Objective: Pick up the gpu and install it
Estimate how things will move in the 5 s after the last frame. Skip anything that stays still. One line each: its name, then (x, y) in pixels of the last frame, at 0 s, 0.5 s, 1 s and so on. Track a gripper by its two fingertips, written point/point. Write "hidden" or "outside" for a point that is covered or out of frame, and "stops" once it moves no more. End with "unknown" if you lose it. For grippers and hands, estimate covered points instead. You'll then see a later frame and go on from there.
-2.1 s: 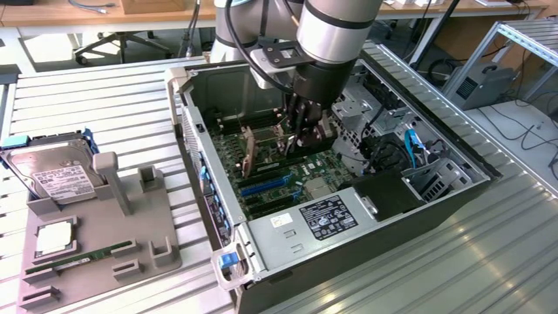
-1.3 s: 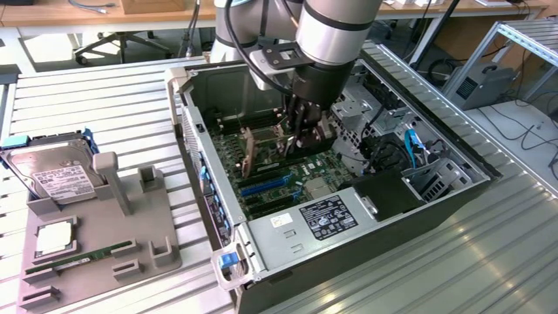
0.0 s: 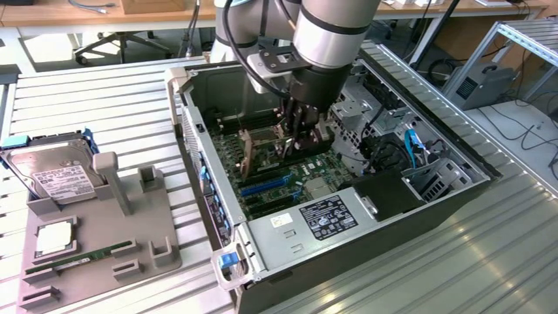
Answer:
graphics card with metal bracket: (289, 152) (285, 157) (279, 162) (272, 168) (266, 173) stops
gripper: (289, 142)/(294, 150) (286, 146)/(290, 154) (282, 151)/(286, 159) (266, 163)/(270, 171) stops

